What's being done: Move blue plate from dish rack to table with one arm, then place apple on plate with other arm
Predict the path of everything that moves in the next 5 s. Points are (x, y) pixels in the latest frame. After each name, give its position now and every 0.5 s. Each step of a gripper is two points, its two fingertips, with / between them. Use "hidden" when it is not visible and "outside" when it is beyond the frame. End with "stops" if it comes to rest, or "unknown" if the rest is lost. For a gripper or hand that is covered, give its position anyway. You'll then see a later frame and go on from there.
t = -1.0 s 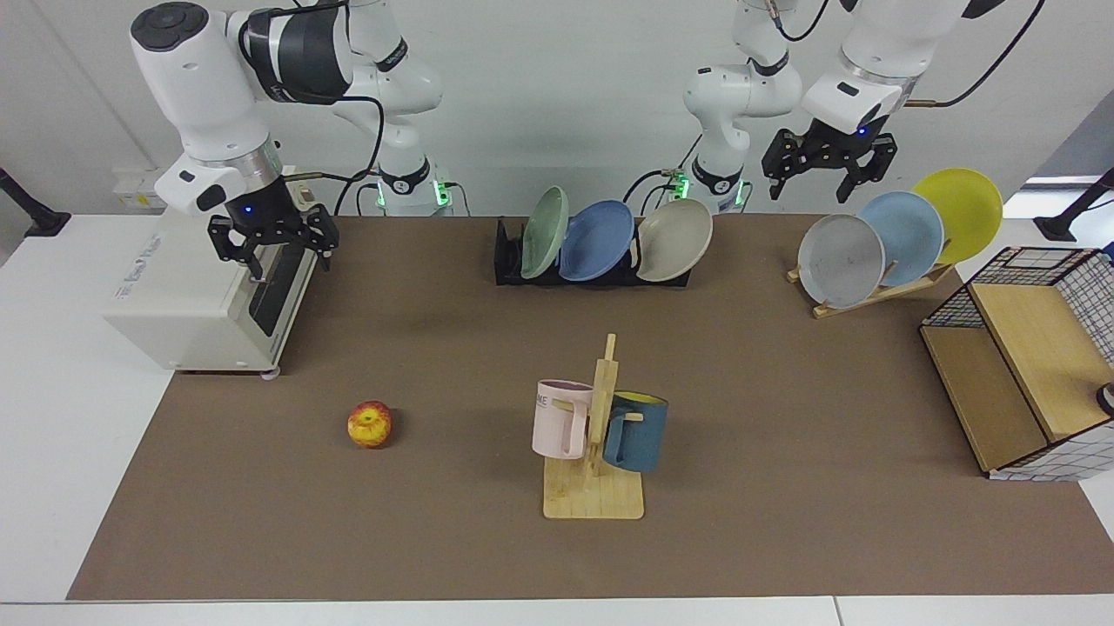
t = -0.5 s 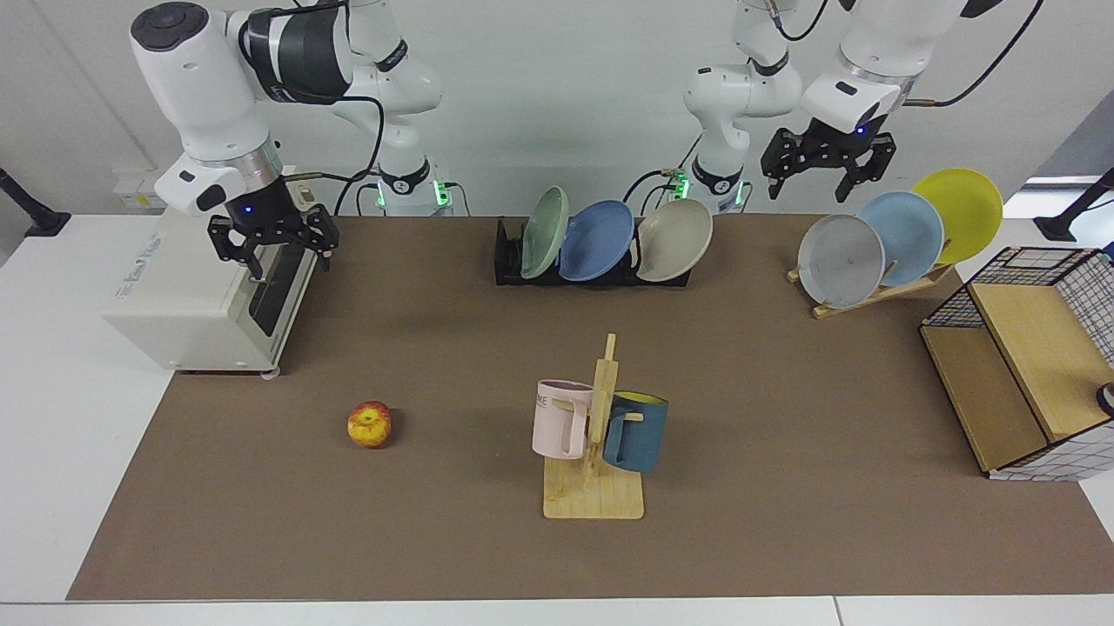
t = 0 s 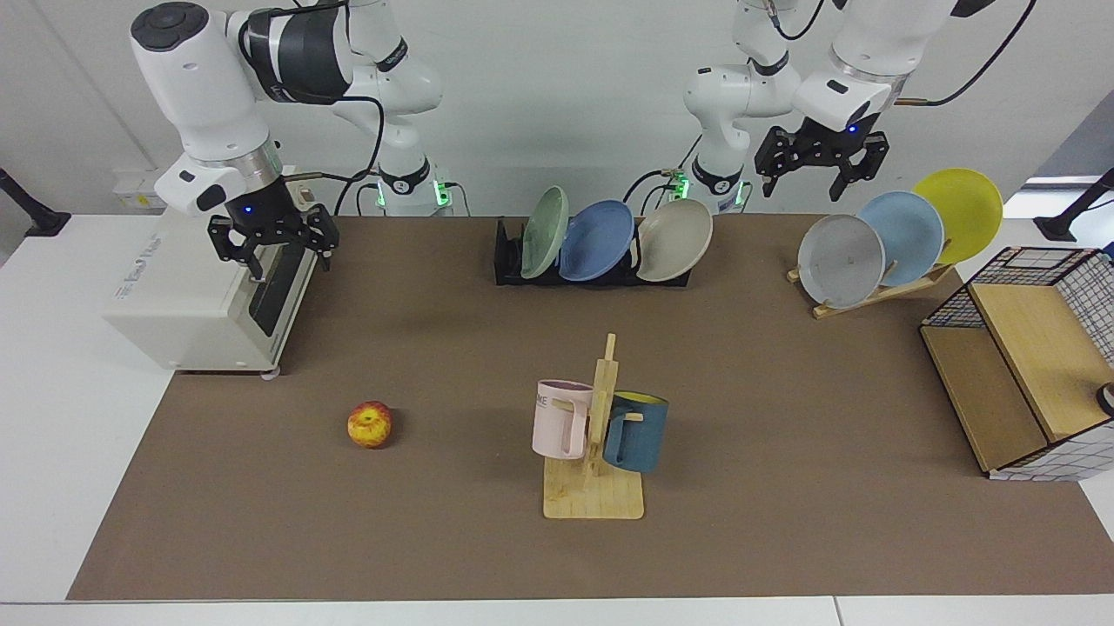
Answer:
blue plate: (595, 240) (595, 240) (595, 240) (595, 240) (595, 240) (594, 240) (598, 241) (632, 282) (640, 321) (626, 341) (606, 348)
red-yellow apple: (369, 424) (369, 424) (369, 424) (369, 424) (369, 424) (369, 424) (370, 424) (380, 421) (375, 415) (372, 385) (367, 356)
robot's left gripper: (770, 195)/(832, 198) (727, 183)/(784, 190) (658, 206)/(707, 220) (622, 220)/(666, 235) (606, 226)/(646, 240) (608, 235)/(626, 241) (641, 232)/(648, 234) (667, 271)/(674, 273) (672, 322)/(677, 324) (647, 341)/(652, 343) (629, 344)/(650, 352)
robot's right gripper: (264, 278)/(326, 270) (263, 278)/(325, 270) (253, 278)/(316, 271) (276, 365)/(338, 357) (331, 430)/(387, 420) (339, 443)/(394, 430) (355, 446)/(407, 431) (367, 446)/(404, 434) (364, 442)/(403, 432) (363, 406)/(404, 397) (352, 373)/(392, 363)

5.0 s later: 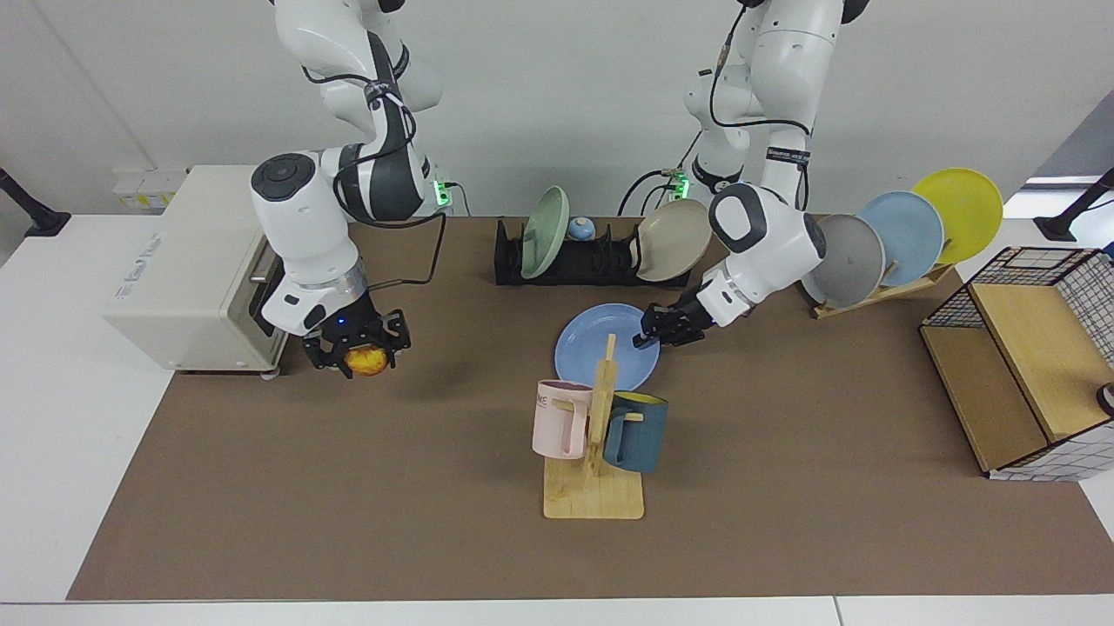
red-yellow apple: (366, 355) (388, 364) (501, 371) (575, 345) (593, 332) stops
robot's left gripper: (629, 345)/(648, 352) (648, 336)/(682, 343) (683, 262)/(731, 268) (704, 226)/(761, 232) (717, 230)/(775, 234) (707, 225)/(765, 232) (713, 218)/(774, 226) (738, 225)/(801, 231) (766, 217)/(830, 220) (766, 198)/(830, 200) (774, 198)/(837, 199)
robot's right gripper: (352, 373)/(392, 363) (374, 386)/(413, 380) (490, 396)/(526, 392) (559, 364)/(593, 362) (582, 348)/(615, 346) (573, 351)/(606, 349) (572, 357)/(605, 355) (562, 356)/(609, 354) (461, 336)/(515, 333) (350, 305)/(408, 299) (281, 281)/(341, 277)

